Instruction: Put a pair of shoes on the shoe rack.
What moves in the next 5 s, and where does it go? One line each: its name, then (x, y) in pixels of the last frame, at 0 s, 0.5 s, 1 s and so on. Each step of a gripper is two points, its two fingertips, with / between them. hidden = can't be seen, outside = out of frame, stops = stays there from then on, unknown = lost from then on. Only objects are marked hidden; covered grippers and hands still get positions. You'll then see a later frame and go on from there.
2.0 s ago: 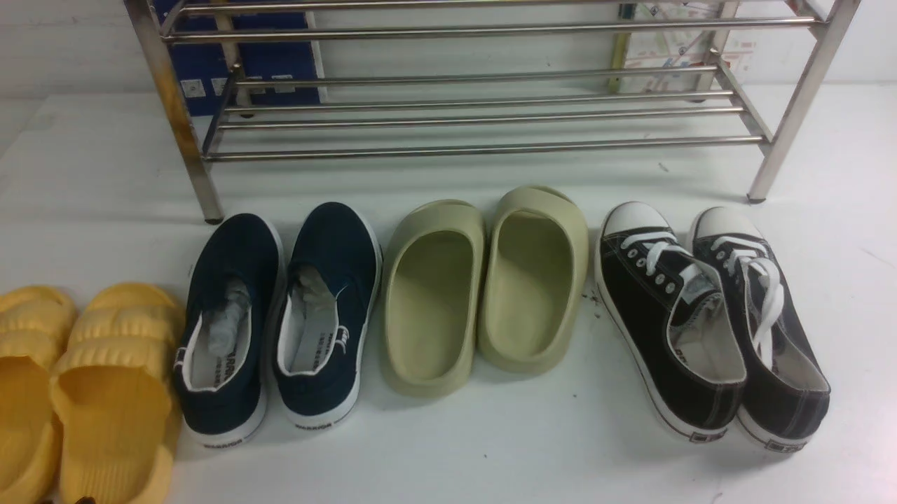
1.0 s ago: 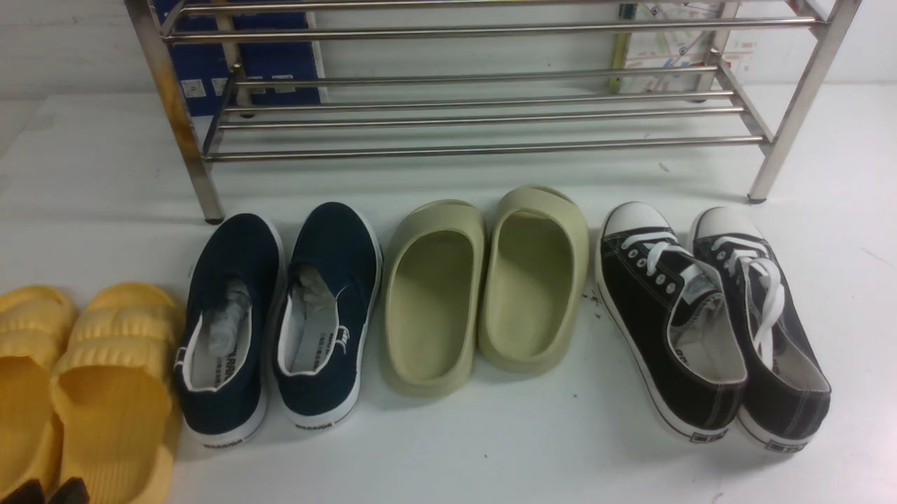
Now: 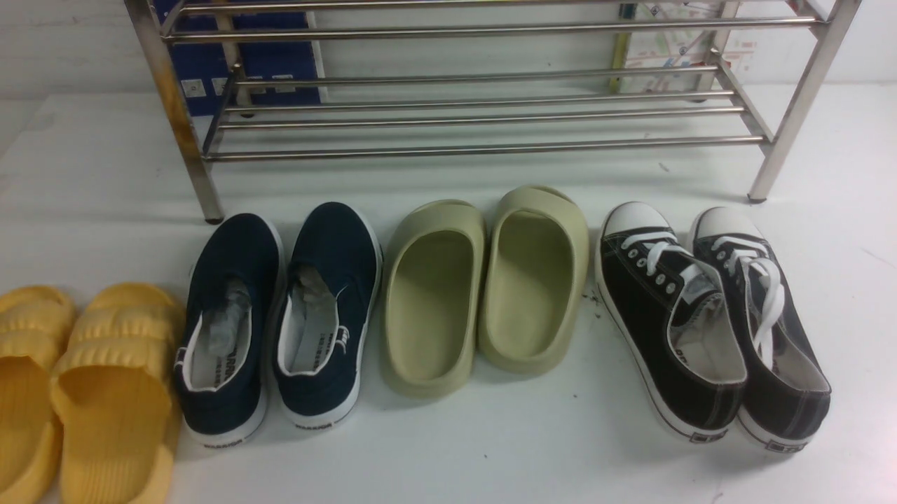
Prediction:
navy slip-on shoe: (228, 330) (228, 330) (228, 330) (227, 330) (214, 290) (215, 239) (258, 254) (275, 231) (283, 183) (288, 143) (281, 127)
robot's left gripper: outside (169, 326)/(202, 312) (248, 333)/(278, 328) (252, 364)/(280, 359) (261, 346)/(263, 345) (264, 235)/(265, 235) (309, 266)/(310, 266) (318, 239)/(319, 239) (316, 193)/(318, 193) (322, 163)/(323, 163) (317, 135)/(318, 135)

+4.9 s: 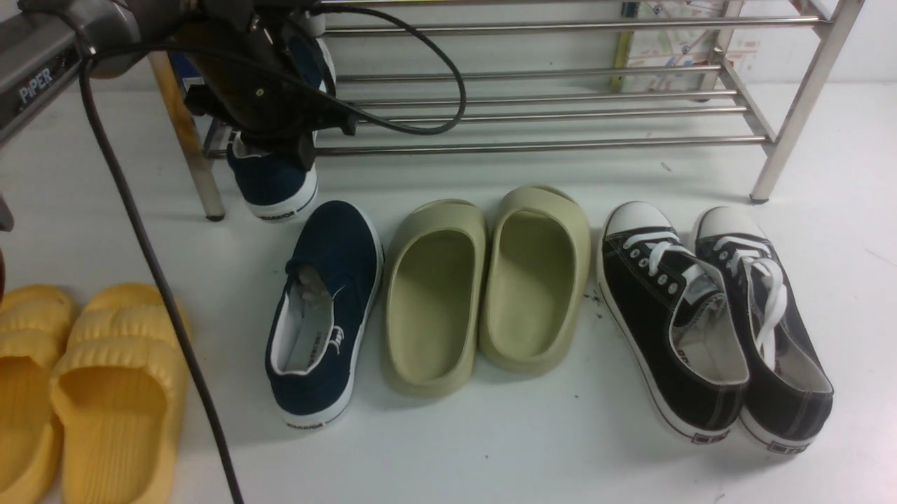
navy slip-on shoe: (324, 314) (324, 314) (324, 314) (324, 314) (324, 314) (324, 314) (324, 314) (324, 314) (324, 314) (325, 299) (327, 276)
robot's left gripper: (316, 142)/(317, 142) (322, 145)/(324, 145) (301, 133)/(327, 135) (258, 74)/(290, 75) (287, 187)/(287, 187) (279, 162)/(279, 162) (280, 150)/(280, 150) (248, 172)/(285, 169) (219, 301)/(266, 294) (272, 344)/(297, 337) (292, 334)/(293, 333)

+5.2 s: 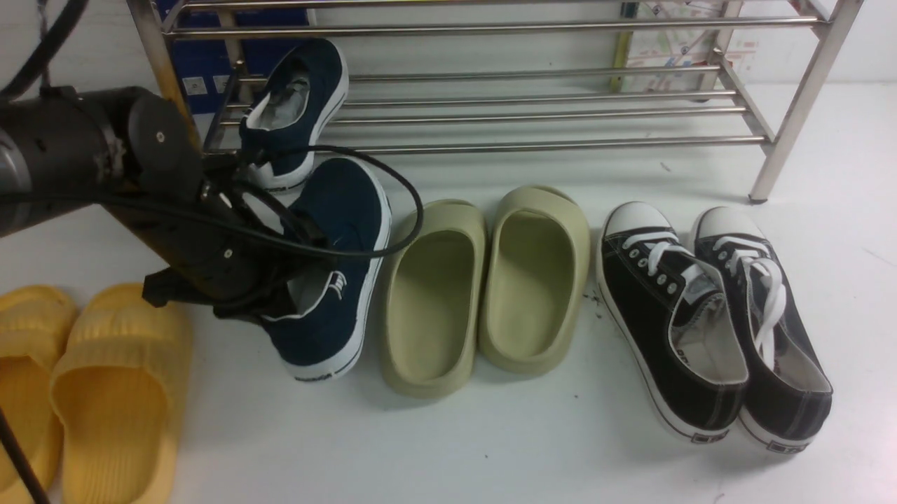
navy slip-on shoe: (328, 269) (350, 219) (372, 168) (381, 143) (381, 135) (380, 132) (380, 132) (380, 127) (381, 121) stops
robot's left gripper: (298, 299)/(299, 299) (334, 266)/(335, 266) (356, 192)/(357, 191) (360, 163)/(361, 163) (350, 153)/(353, 152) (339, 132)/(365, 125) (345, 117)/(355, 115) (374, 162)/(374, 162) (379, 132)/(379, 132) (377, 139)/(380, 138) (376, 147)/(402, 135)

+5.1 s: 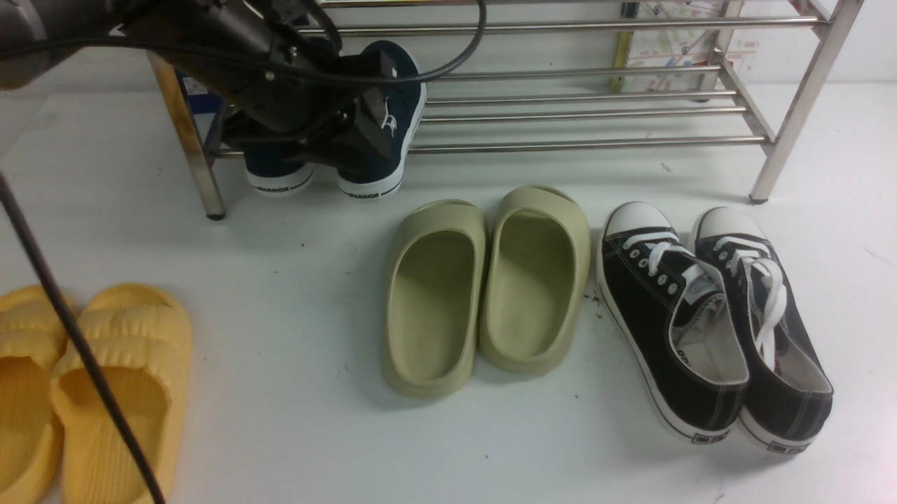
robot's left gripper: (371, 142)/(397, 131) (294, 236)/(303, 232) (198, 365)/(198, 365) (197, 390)/(197, 390) (65, 347)/(65, 347) outside outside outside stops

